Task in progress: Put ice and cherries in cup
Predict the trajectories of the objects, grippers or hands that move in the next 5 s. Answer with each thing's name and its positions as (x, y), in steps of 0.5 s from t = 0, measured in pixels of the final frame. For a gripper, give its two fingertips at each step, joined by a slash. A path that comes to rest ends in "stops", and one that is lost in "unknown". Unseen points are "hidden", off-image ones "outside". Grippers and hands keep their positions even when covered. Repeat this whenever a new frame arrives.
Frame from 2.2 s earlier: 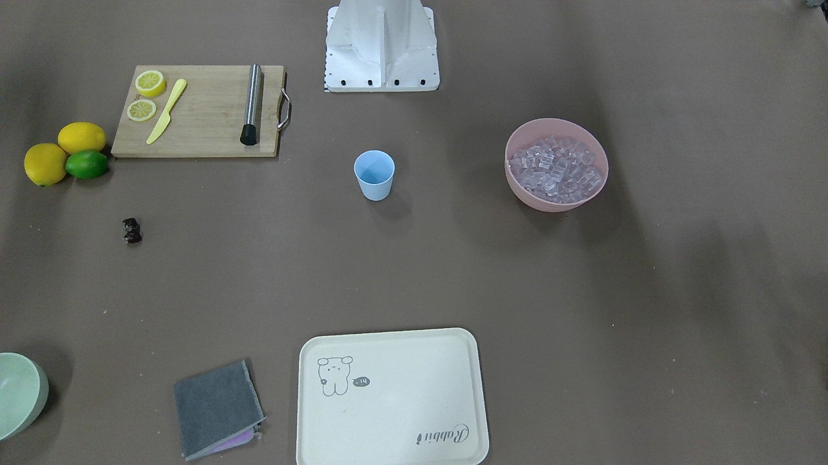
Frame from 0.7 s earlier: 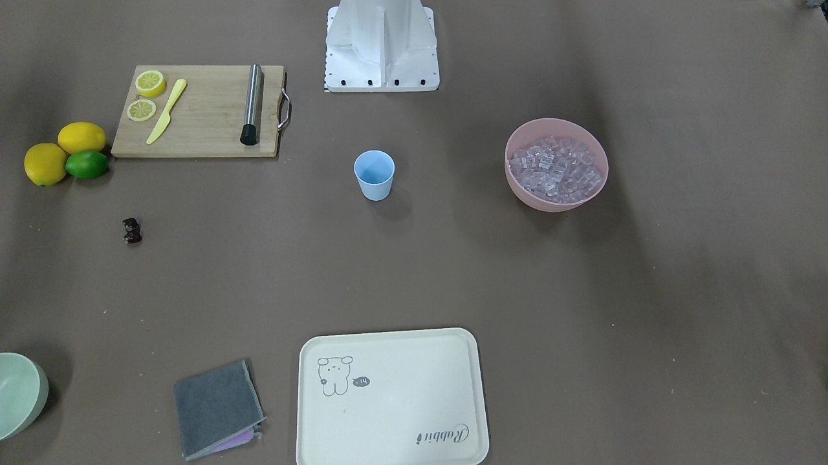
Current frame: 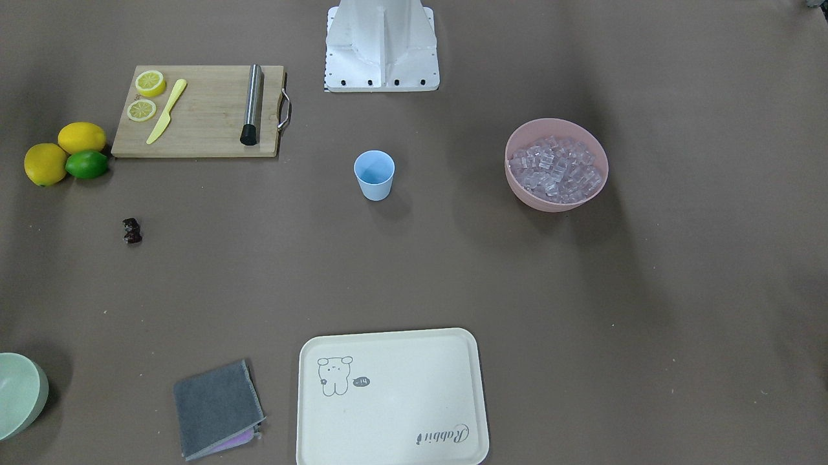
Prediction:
robot's left gripper: outside outside/(823, 153) (780, 182)/(730, 165) (637, 183)/(594, 168) (578, 163)/(533, 152) (562, 156)/(517, 148) (569, 158)/(525, 151) (568, 160)/(525, 153) stops

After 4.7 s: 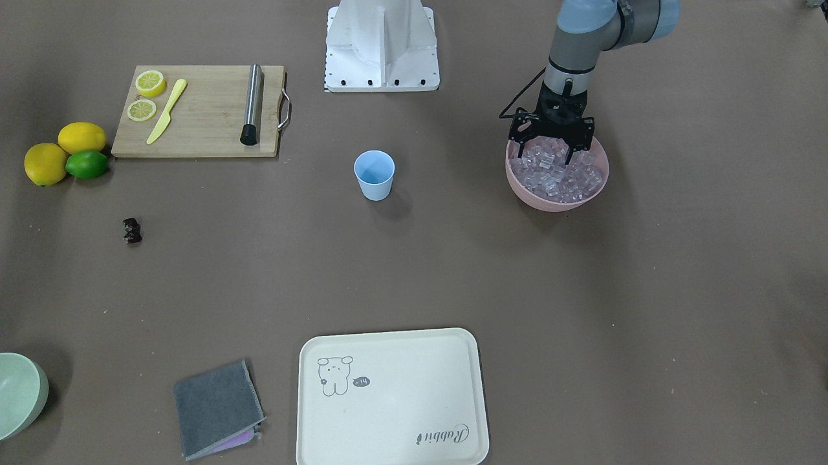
clear ice cube: (536, 159) (534, 158) (533, 158) (533, 158) (533, 159) (533, 160) (528, 160) (523, 159) (518, 159) (465, 159) (412, 159)
robot's left gripper: (564, 163)/(522, 156) (558, 162)/(516, 155) (553, 163)/(511, 155) (553, 165)/(513, 158) (546, 167)/(520, 162) (539, 167)/(525, 164) (539, 166)/(525, 163) (540, 164)/(526, 161) (524, 164)/(509, 160) (461, 165)/(446, 162) (408, 165)/(393, 162)

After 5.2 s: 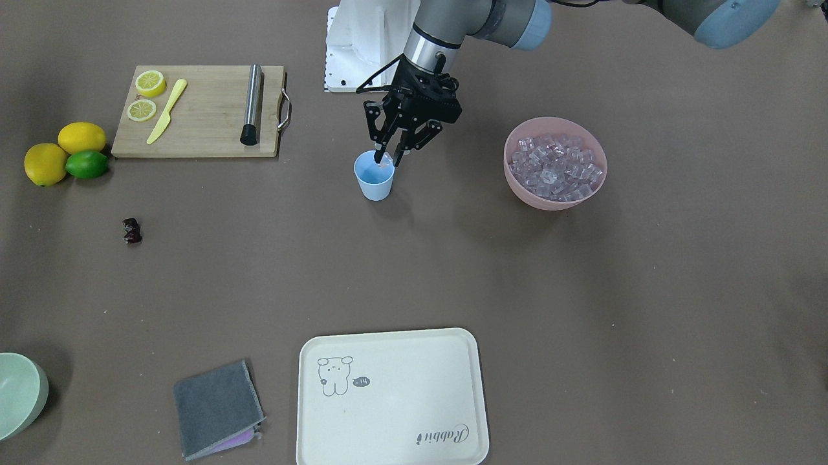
clear ice cube: (387, 159) (379, 171) (374, 178) stops
robot's left gripper: (393, 164)/(378, 161) (395, 159)/(365, 153) (414, 154)/(370, 144) (494, 139)/(446, 134) (553, 151)/(505, 146) (566, 161)/(519, 153) (570, 173)/(527, 164) (569, 177)/(531, 171) (567, 180)/(532, 173) (562, 181)/(536, 177) (555, 180)/(538, 177)

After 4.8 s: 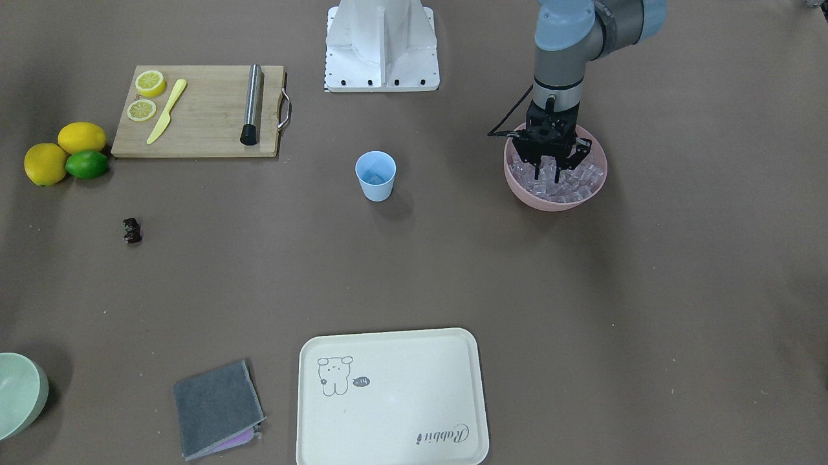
clear ice cube: (547, 176) (545, 172) (514, 166) (480, 159) (437, 154) (394, 150) (374, 155) (377, 170) (378, 177) stops
robot's left gripper: (557, 181)/(539, 177) (554, 178)/(537, 174) (543, 172)/(526, 168) (488, 167)/(471, 165) (423, 171)/(406, 169) (387, 158)/(370, 156) (378, 154)/(361, 151) (387, 154)/(355, 148) (433, 145)/(398, 136) (519, 149)/(481, 139) (550, 168)/(516, 159)

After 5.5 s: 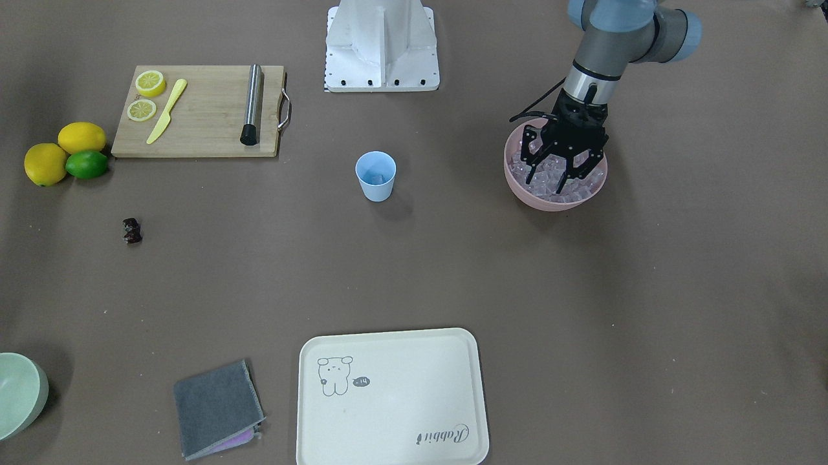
clear ice cube: (545, 187) (545, 187) (545, 187) (544, 188) (543, 188) (536, 185) (525, 178) (506, 172) (430, 171) (399, 172) (384, 174)
robot's left gripper: (556, 191)/(528, 182) (552, 197)/(528, 189) (553, 197)/(529, 189) (552, 196)/(530, 188) (550, 195)/(533, 190) (545, 193)/(534, 189) (543, 180)/(532, 176) (506, 176)/(495, 172) (429, 175)/(418, 172) (384, 164)/(373, 161) (379, 159)/(368, 155)

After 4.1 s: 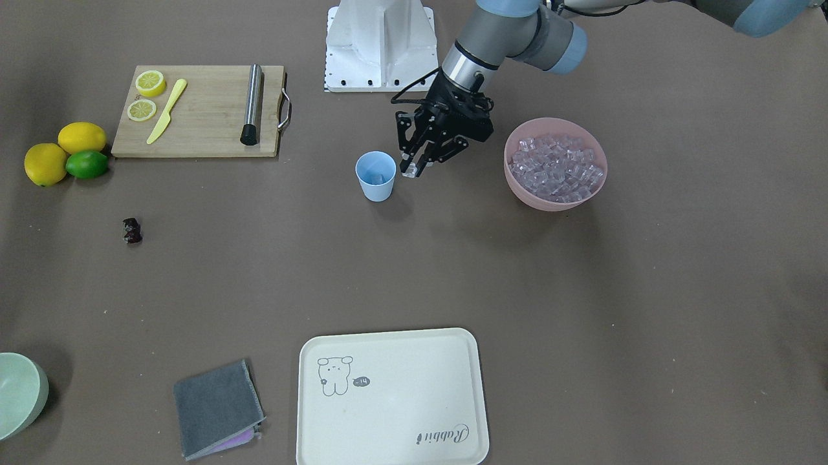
clear ice cube: (410, 171) (395, 173) (380, 175) (373, 176) stops
robot's left gripper: (413, 174)/(402, 171) (380, 161)/(370, 158) (381, 159)/(368, 155) (395, 158)/(360, 147) (472, 149)/(428, 139) (634, 136)/(582, 131) outside/(788, 117) outside outside stops
robot's right gripper: outside outside outside outside outside outside outside outside (65, 225)/(6, 235) (117, 230)/(62, 239) (133, 229)/(83, 234)

